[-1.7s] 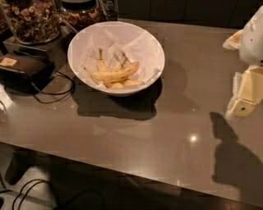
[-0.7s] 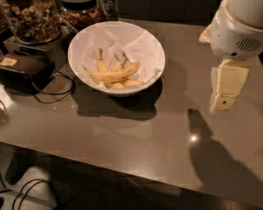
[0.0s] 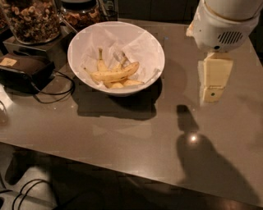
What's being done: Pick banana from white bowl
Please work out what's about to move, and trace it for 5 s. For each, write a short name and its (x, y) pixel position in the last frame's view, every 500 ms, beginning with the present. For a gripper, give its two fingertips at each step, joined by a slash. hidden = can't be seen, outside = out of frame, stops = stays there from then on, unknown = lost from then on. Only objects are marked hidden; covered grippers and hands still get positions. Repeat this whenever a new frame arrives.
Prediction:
robot gripper: (208, 105)/(188, 34) (195, 89)/(175, 23) (178, 75)/(158, 14) (168, 70)/(148, 10) (154, 65)/(132, 6) (140, 60)/(116, 4) (134, 59)/(112, 10) (129, 60)/(112, 19) (125, 64)/(112, 33) (122, 68)/(111, 41) (121, 71)/(111, 49)

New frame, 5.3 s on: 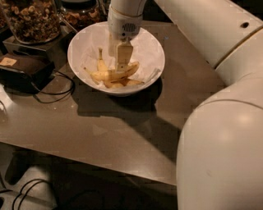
yellow banana with brown spots: (114, 74) (114, 74) (114, 74) (114, 74) (114, 74) (114, 74) (114, 74) (114, 74) (113, 72) (114, 69) (117, 65)
robot gripper: (120, 72)/(112, 55) (121, 76)/(114, 59) (122, 79)/(116, 63) (123, 80)/(116, 65) (123, 81)/(117, 67) (123, 83)/(116, 68) (123, 84)/(117, 70) (123, 84)/(117, 70) (122, 81)/(117, 69) (122, 78)/(117, 67) (125, 76)/(121, 64)

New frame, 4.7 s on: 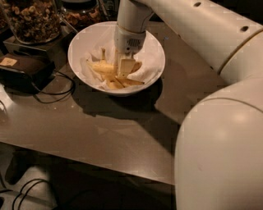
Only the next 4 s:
yellow banana with brown spots: (115, 68) (119, 64) (121, 59) (120, 55) (124, 54) (134, 60) (141, 64) (148, 71) (161, 87)
robot gripper: (122, 78)/(118, 67) (126, 75)/(122, 63) (128, 71)/(124, 58) (128, 67)/(124, 54) (132, 67)/(127, 53) (142, 74)/(138, 59) (149, 79)/(145, 64) (157, 87)/(153, 71) (169, 104)/(165, 84)

